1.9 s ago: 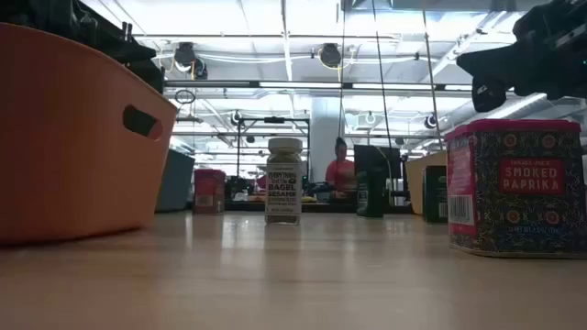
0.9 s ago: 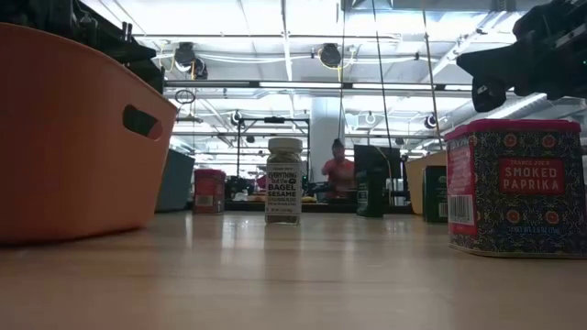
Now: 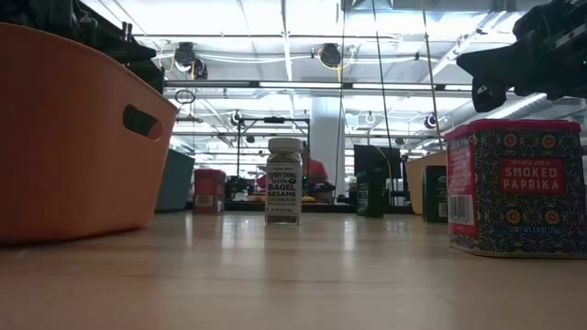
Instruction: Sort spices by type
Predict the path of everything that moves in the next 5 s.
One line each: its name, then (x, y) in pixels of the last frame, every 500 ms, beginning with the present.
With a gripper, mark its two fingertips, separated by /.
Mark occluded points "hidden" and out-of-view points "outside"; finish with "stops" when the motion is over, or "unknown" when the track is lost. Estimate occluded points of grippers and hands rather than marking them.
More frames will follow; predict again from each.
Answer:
robot's left gripper: (163, 67)/(158, 49) (163, 67)/(158, 49) (163, 67)/(158, 49) (157, 33)/(147, 6) outside (213, 31)/(219, 8) (211, 43)/(220, 21) (220, 25)/(228, 2) (220, 31)/(228, 10) (219, 33)/(227, 11) (215, 39)/(225, 18)
robot's right gripper: (459, 61)/(459, 61) (459, 61)/(459, 61) (459, 14)/(459, 14) outside outside (369, 8)/(369, 8) (344, 44)/(344, 44) (332, 77)/(332, 77) (351, 107)/(360, 110) (355, 147)/(376, 148) (355, 150)/(375, 151)

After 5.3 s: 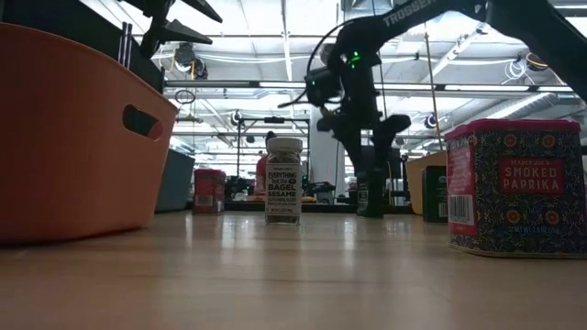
dark green spice tin: (370, 193) (371, 193) (369, 186) (371, 166) (410, 109) (435, 119) (456, 139) hidden hidden hidden hidden
robot's right gripper: (362, 169)/(383, 168) (359, 186)/(380, 186) (365, 186)/(373, 186) (371, 149)/(379, 150) (409, 103)/(417, 104) (432, 111)/(440, 112) (454, 132)/(463, 132) (447, 160)/(455, 160) (452, 161)/(460, 161) (451, 170)/(460, 170) (449, 183)/(457, 183)

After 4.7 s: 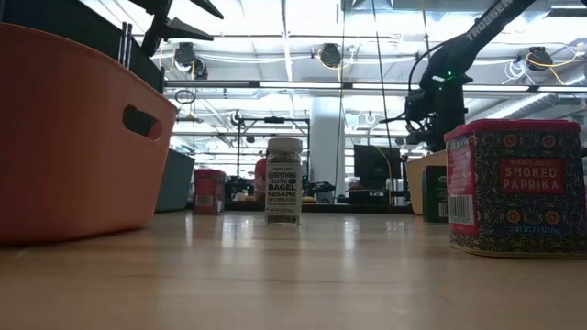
robot's left gripper: (217, 35)/(226, 15) (217, 35)/(226, 15) (217, 35)/(226, 15) (217, 35)/(226, 15) (218, 33)/(227, 12) (218, 34)/(227, 13) (217, 35)/(226, 14) (217, 35)/(226, 14) (219, 32)/(227, 11) (232, 13)/outside (273, 26)/(275, 8)
robot's right gripper: (450, 176)/(458, 176) (452, 186)/(461, 186) (448, 186)/(463, 186) (434, 153)/(448, 153) (417, 93)/(427, 95) (448, 139)/(448, 139) (468, 184)/(468, 184) (462, 183)/(462, 183) (461, 162)/(461, 162) (417, 84)/(417, 84) (413, 77)/(413, 77)

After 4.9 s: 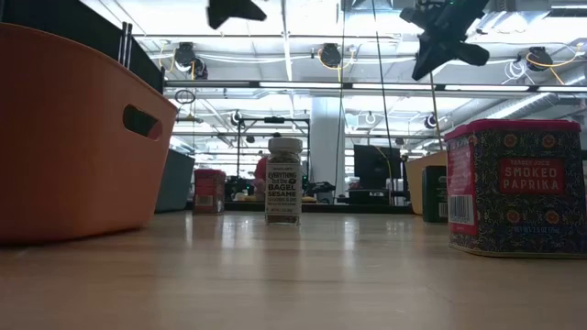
bagel seasoning jar with white lid: (284, 181) (284, 181) (284, 181) (284, 181) (284, 181) (286, 170) (271, 130) (204, 37) (127, 23) (80, 49) hidden
robot's left gripper: (268, 16)/outside (289, 77)/(291, 64) (298, 107)/(302, 92) (292, 139)/(296, 130) (296, 150)/(301, 142) (299, 156)/(304, 150) (303, 99)/(309, 87) (210, 20)/outside (108, 8)/outside (105, 34)/(80, 3) (109, 113)/(88, 97)
robot's right gripper: (414, 78)/(414, 78) (412, 76)/(412, 76) (414, 77)/(414, 77) (417, 79)/(417, 79) (418, 79)/(418, 79) (418, 79)/(418, 79) (415, 81)/(415, 81) (382, 104)/(382, 104) (372, 111)/(372, 111) (364, 105)/(364, 105) (361, 103)/(361, 103)

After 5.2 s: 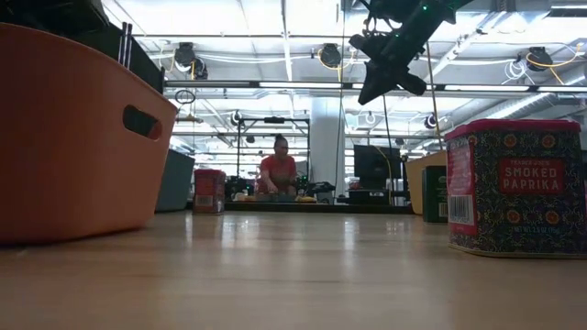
robot's left gripper: (104, 121)/(82, 107) (101, 126)/(77, 113) (103, 137)/(81, 127) (101, 141)/(75, 129) (100, 128)/(70, 112) (100, 117)/(70, 99) (98, 92)/(67, 70) (155, 25)/outside (201, 29)/(207, 11) (214, 40)/(227, 17) (228, 71)/(248, 52)
robot's right gripper: (361, 102)/(361, 102) (361, 102)/(361, 102) (361, 102)/(361, 102) (361, 102)/(361, 102) (361, 102)/(361, 102) (361, 102)/(361, 102) (361, 102)/(361, 102) (358, 98)/(358, 98) (354, 70)/(354, 70) (376, 73)/(376, 73) (393, 78)/(393, 78)

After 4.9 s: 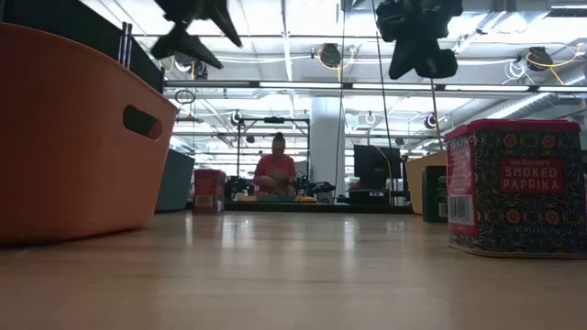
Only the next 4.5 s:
robot's left gripper: (225, 64)/(243, 43) (214, 115)/(237, 109) (212, 127)/(235, 123) (207, 141)/(230, 141) (199, 141)/(227, 143) (200, 153)/(228, 157) (201, 159)/(229, 164) (199, 170)/(227, 174) (208, 174)/(234, 176) (209, 174)/(233, 176)

